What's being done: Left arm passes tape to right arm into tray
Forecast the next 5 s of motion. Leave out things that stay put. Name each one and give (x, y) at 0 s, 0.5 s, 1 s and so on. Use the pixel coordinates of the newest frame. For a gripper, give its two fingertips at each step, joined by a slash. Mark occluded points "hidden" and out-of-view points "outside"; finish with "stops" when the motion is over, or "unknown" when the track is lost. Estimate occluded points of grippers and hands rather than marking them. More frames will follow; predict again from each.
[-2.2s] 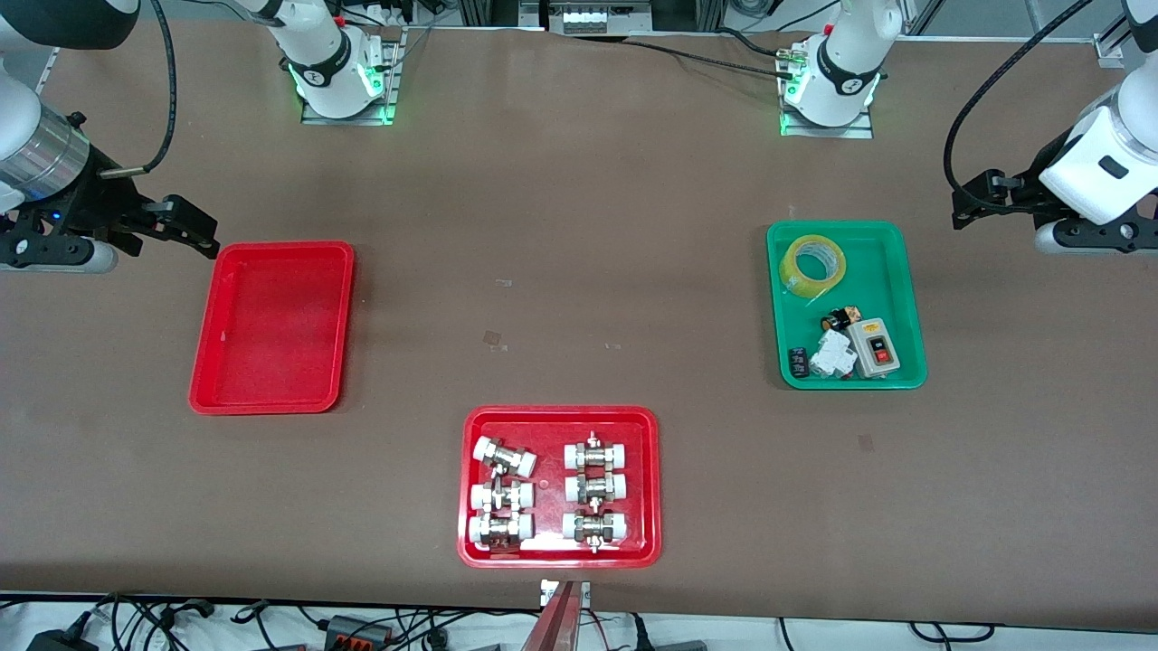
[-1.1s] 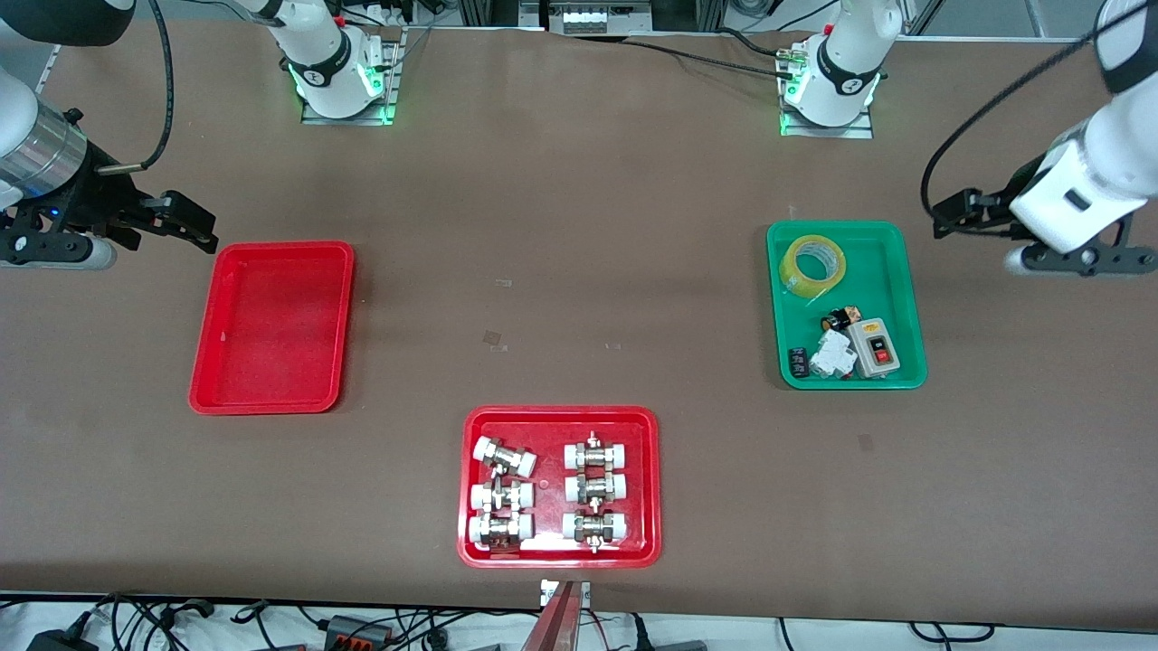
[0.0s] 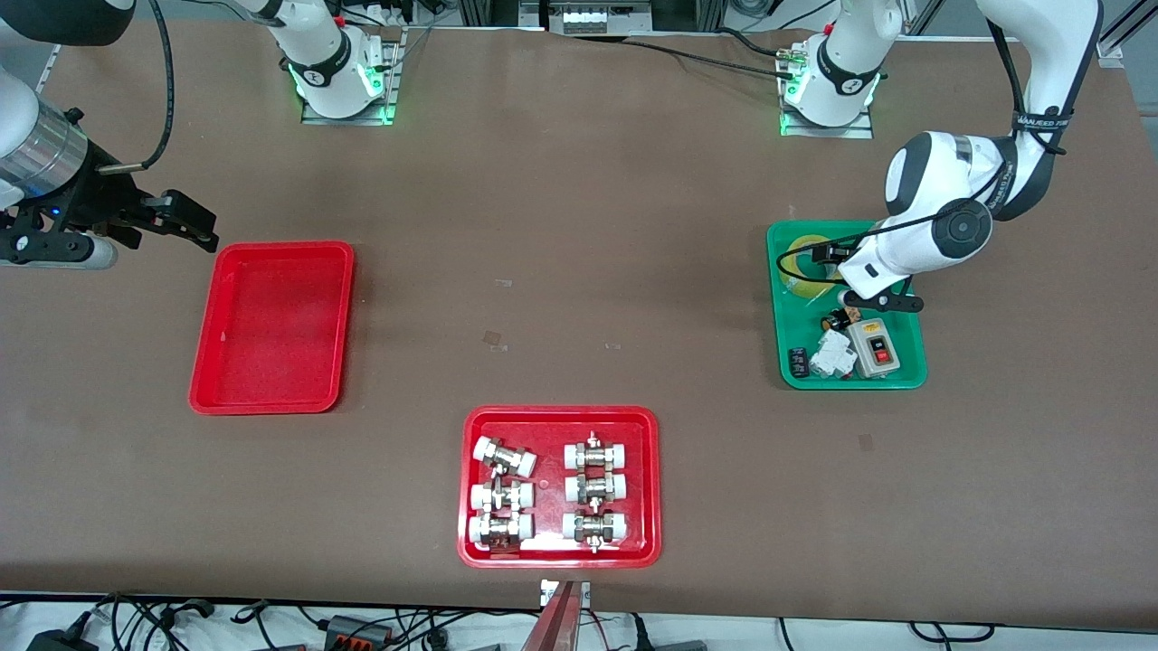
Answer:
yellow tape roll: (812, 266) (812, 266) (812, 266) (815, 265) (824, 262) (815, 261) (742, 262) (668, 263) (581, 286) (538, 291) (516, 295)
robot's left gripper: (820, 261)/(867, 265) (813, 260)/(860, 264) (813, 263)/(851, 266) (825, 264)/(839, 265) (839, 266)/(849, 267) (858, 263)/(869, 265) (817, 259)/(829, 263) (707, 250)/(719, 255) (599, 288)/(611, 290) (556, 292)/(568, 293) (532, 289)/(543, 289)
robot's right gripper: (140, 242)/(211, 246) (140, 242)/(210, 246) (139, 242)/(210, 246) (139, 242)/(210, 246) (139, 242)/(209, 246) (136, 242)/(208, 245) (143, 240)/(214, 242) (157, 237)/(227, 235) (186, 237)/(251, 233) (274, 248)/(323, 236) (377, 276)/(412, 260)

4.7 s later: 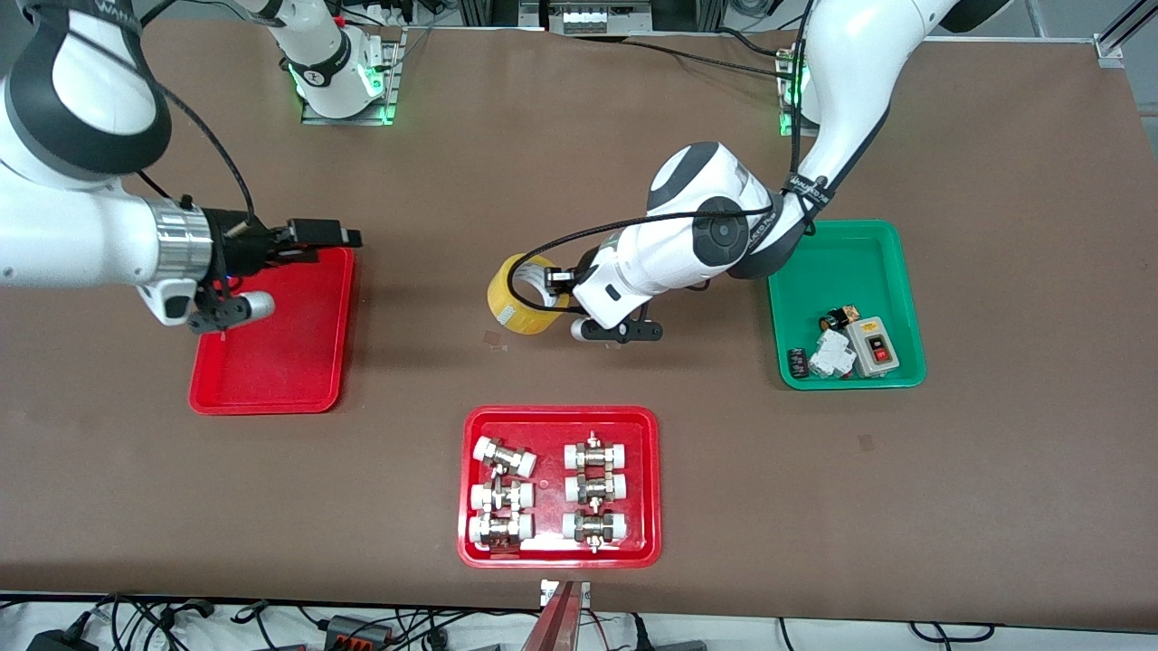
yellow tape roll: (527, 293) (508, 296) (498, 298) (499, 298) (499, 298) (499, 299) (498, 303) (460, 314) (358, 299) (301, 294) (292, 302)
robot's left gripper: (548, 291)/(559, 291) (522, 288)/(533, 287) (518, 291)/(529, 290) (518, 292)/(529, 290) (518, 293)/(530, 291) (519, 293)/(530, 292) (524, 307)/(569, 301) (654, 265)/(712, 275) (767, 240)/(829, 255) (860, 239)/(925, 250) (940, 217)/(1014, 218)
robot's right gripper: (321, 255)/(360, 240) (420, 287)/(456, 268) (435, 304)/(469, 281) (447, 313)/(478, 292) (459, 310)/(477, 298) (459, 310)/(477, 298) (459, 311)/(477, 300) (420, 321)/(438, 309) (301, 305)/(313, 294) (255, 298)/(265, 289) (252, 300)/(259, 290)

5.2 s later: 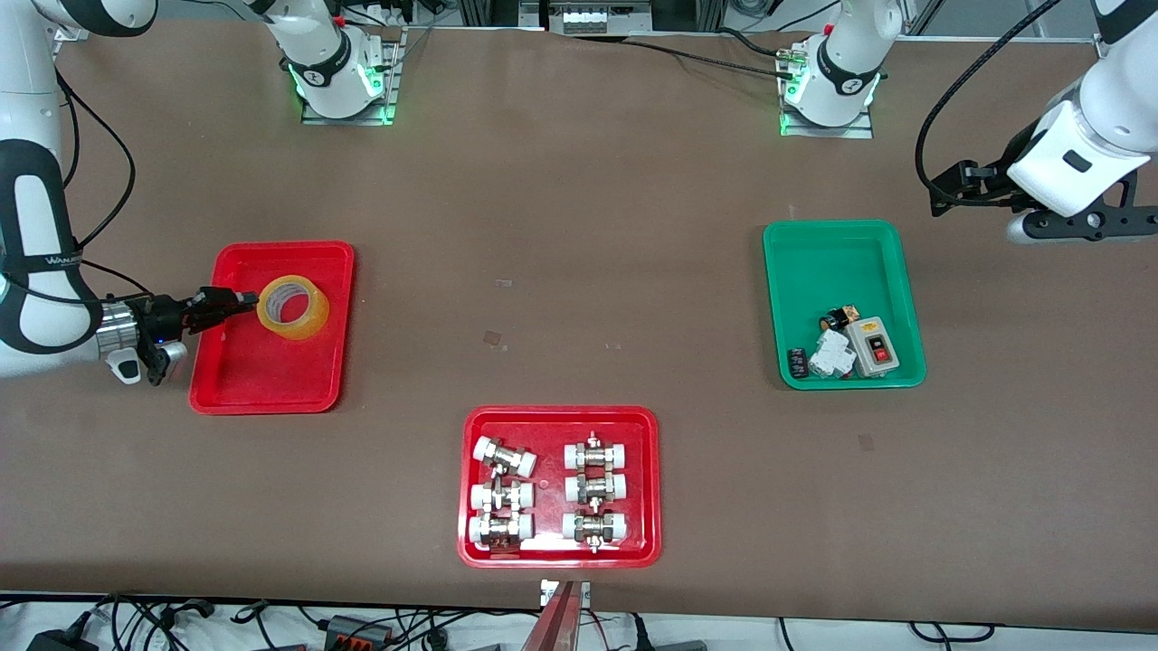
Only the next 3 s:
robot's right gripper: (251, 303)/(256, 296) (231, 319)/(245, 302) (179, 336)/(221, 306) (130, 282)/(194, 267) (124, 223)/(191, 221) (114, 226)/(183, 226) (95, 230)/(167, 231)

